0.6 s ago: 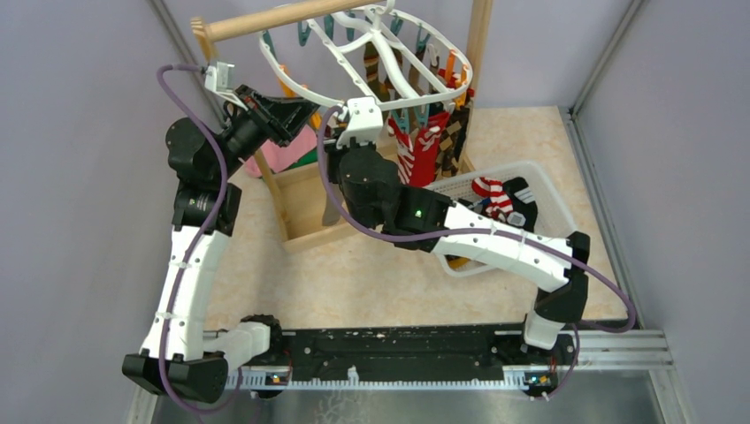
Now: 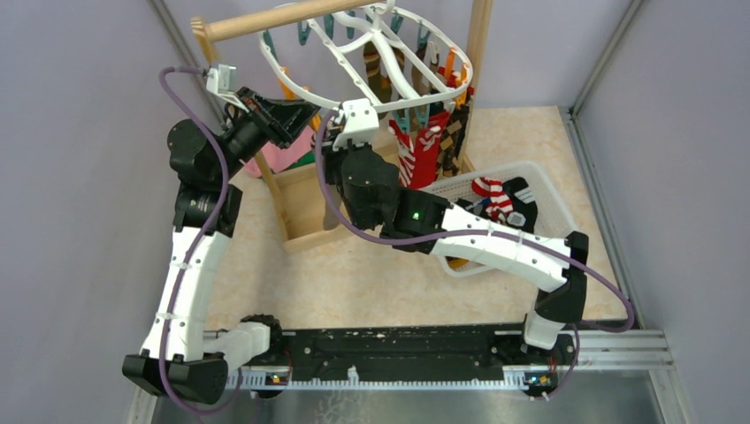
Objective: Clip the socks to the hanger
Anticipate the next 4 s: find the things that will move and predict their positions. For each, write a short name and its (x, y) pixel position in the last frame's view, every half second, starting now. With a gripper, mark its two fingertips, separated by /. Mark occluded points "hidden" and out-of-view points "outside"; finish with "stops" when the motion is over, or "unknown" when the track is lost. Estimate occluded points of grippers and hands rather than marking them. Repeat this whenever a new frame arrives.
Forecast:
robot's left gripper: (313, 101)/(316, 102) (313, 101)/(315, 102) (313, 101)/(316, 102) (313, 105)/(316, 107) (305, 102)/(321, 109) (279, 128)/(309, 142) (263, 162)/(298, 172) (256, 170)/(292, 172) (246, 170)/(283, 163)
robot's right gripper: (326, 139)/(328, 138) (327, 139)/(329, 139) (327, 140)/(328, 139) (325, 136)/(327, 135) (325, 136)/(327, 135) (319, 159)/(348, 145) (381, 190)/(423, 172) (532, 107)/(583, 127) (549, 96)/(596, 116)

